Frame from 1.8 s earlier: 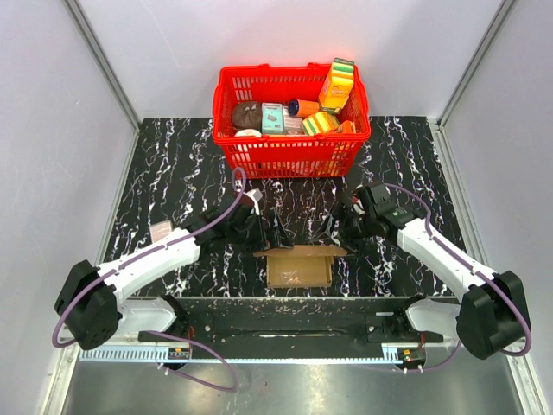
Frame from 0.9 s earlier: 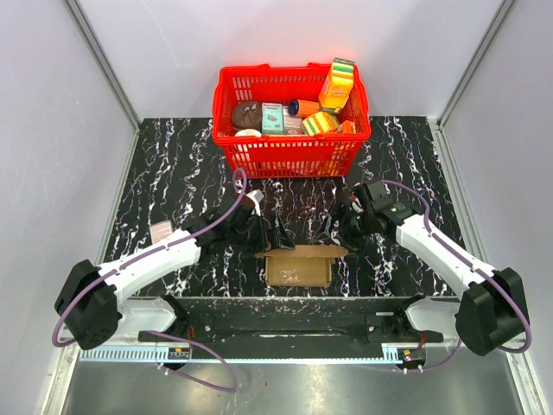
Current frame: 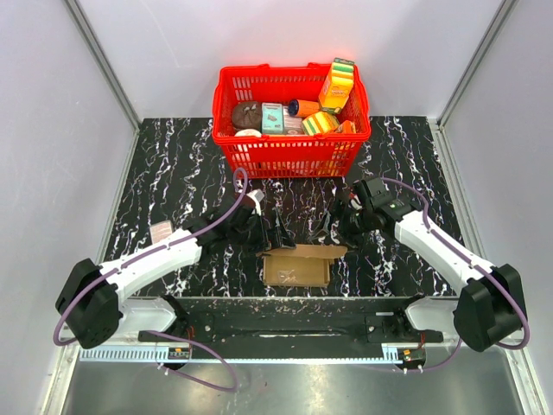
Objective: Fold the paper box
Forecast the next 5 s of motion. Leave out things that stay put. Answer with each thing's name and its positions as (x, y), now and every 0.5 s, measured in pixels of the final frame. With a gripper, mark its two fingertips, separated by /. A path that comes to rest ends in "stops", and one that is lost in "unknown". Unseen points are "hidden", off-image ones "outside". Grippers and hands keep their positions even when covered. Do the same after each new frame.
robot's left gripper: (271, 253)/(294, 246) (273, 253)/(296, 247) (273, 255)/(296, 249) (268, 264)/(291, 261) (259, 268)/(283, 269) (255, 271)/(279, 273) (249, 266)/(274, 267) (247, 267)/(272, 268) (244, 256)/(269, 255) (245, 264)/(269, 263) (244, 267)/(267, 266)
robot's right gripper: (311, 238)/(330, 251) (305, 236)/(323, 250) (306, 237)/(323, 251) (307, 244)/(326, 257) (308, 244)/(326, 258) (310, 247)/(329, 259) (315, 254)/(336, 263) (314, 254)/(334, 263) (314, 255)/(334, 264) (315, 258)/(334, 266) (316, 260)/(334, 267)

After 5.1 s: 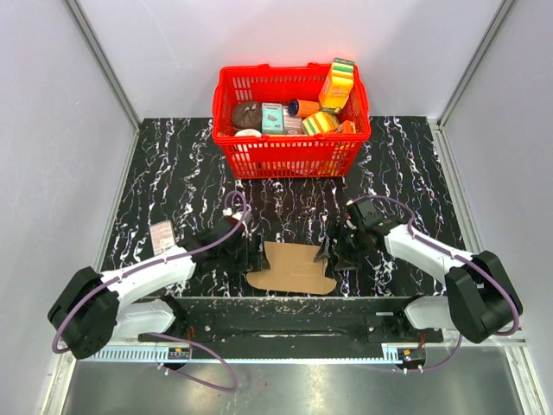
brown cardboard box: (292, 268) (294, 266) (294, 265) (294, 265) (293, 266) (292, 262) (291, 258) (290, 254) stops
robot's left gripper: (244, 267)/(268, 266) (244, 265)/(269, 264) (247, 258)/(271, 257) (251, 256)/(273, 256) (256, 256)/(275, 256) (261, 252)/(279, 251) (260, 241)/(280, 240) (255, 237)/(278, 236) (244, 245)/(266, 246) (246, 258)/(269, 260) (251, 260)/(272, 262)
robot's right gripper: (316, 260)/(334, 267) (317, 253)/(334, 259) (318, 251)/(333, 256) (319, 254)/(329, 258) (319, 254)/(325, 257) (316, 247)/(322, 248) (314, 241)/(322, 244) (311, 237)/(324, 240) (322, 245)/(334, 248) (320, 260)/(331, 261) (319, 263)/(330, 264)

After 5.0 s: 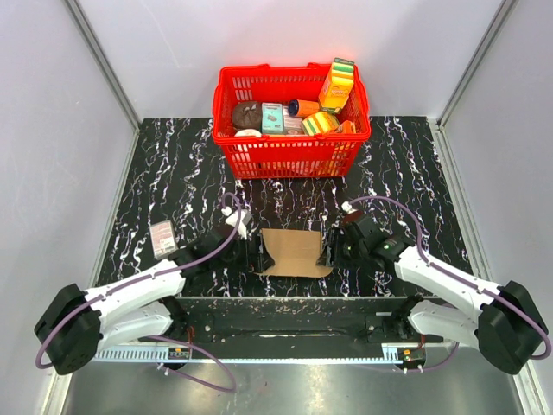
robot's right gripper: (319, 263)/(329, 264) (314, 262)/(324, 264) (312, 264)/(322, 265) (310, 265)/(320, 267) (310, 266)/(320, 268) (313, 264)/(323, 266) (314, 266)/(320, 267) (314, 267)/(318, 268) (315, 267)/(318, 267) (315, 265)/(318, 265) (313, 261)/(324, 262)

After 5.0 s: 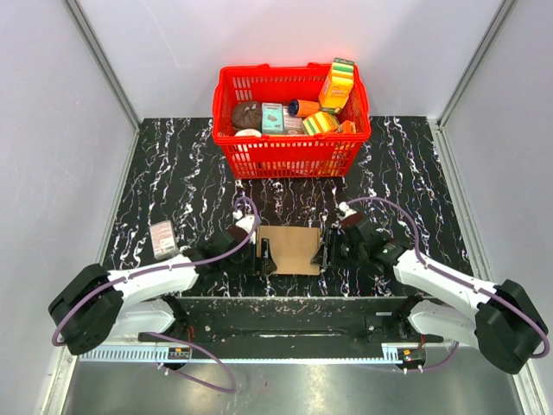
robot's left gripper: (257, 264)/(275, 267) (255, 263)/(274, 267) (254, 262)/(272, 266) (254, 261)/(272, 265) (258, 261)/(274, 264) (260, 263)/(273, 265) (261, 262)/(269, 264) (261, 261)/(266, 263) (255, 262)/(260, 264) (252, 251)/(262, 254) (262, 230)/(273, 232)
robot's right gripper: (313, 261)/(324, 262) (312, 252)/(327, 253) (305, 245)/(321, 246) (307, 243)/(323, 244) (306, 241)/(321, 242) (305, 241)/(320, 242) (305, 240)/(320, 242) (304, 240)/(319, 242) (304, 240)/(318, 242) (304, 240)/(320, 242) (310, 234)/(327, 236)

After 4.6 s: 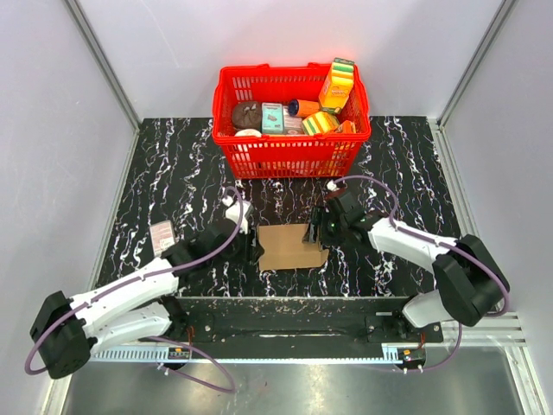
robot's left gripper: (252, 247)/(263, 250) (263, 228)/(274, 230) (266, 226)/(276, 229) (270, 225)/(279, 228) (271, 224)/(281, 226) (270, 226)/(280, 228) stops
robot's right gripper: (305, 240)/(321, 242) (314, 234)/(331, 236) (337, 253)/(348, 256) (337, 256)/(343, 257) (329, 257)/(334, 258) (334, 255)/(340, 256) (336, 259)/(342, 261) (328, 259)/(334, 260) (325, 261)/(331, 263) (324, 262)/(331, 264) (328, 256)/(336, 258)

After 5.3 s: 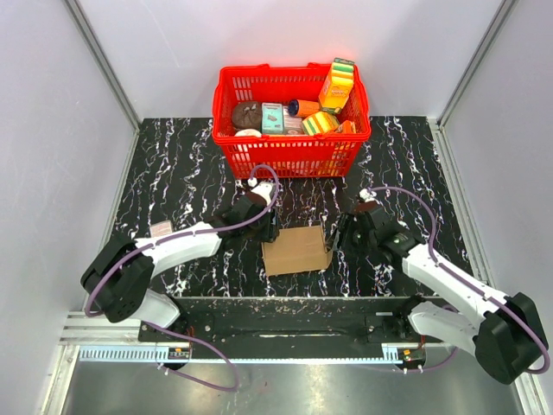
brown cardboard box: (296, 251) (294, 245) (293, 245) (293, 245) (293, 245) (293, 245) (294, 247) (289, 251) (286, 250) stops
robot's left gripper: (269, 231)/(278, 233) (262, 236)/(272, 238) (266, 224)/(276, 227) (273, 224)/(281, 227) (274, 229)/(282, 232) (275, 231)/(282, 233) (275, 234)/(282, 235) (268, 242)/(276, 243) (264, 246)/(273, 246) (273, 247)/(281, 248) (273, 247)/(281, 248)
robot's right gripper: (327, 244)/(341, 248) (333, 241)/(346, 246) (337, 239)/(349, 245) (336, 251)/(346, 259) (336, 238)/(344, 244) (330, 247)/(340, 257) (324, 249)/(332, 260) (320, 249)/(328, 261) (312, 251)/(320, 261) (298, 251)/(304, 261) (296, 247)/(301, 258)

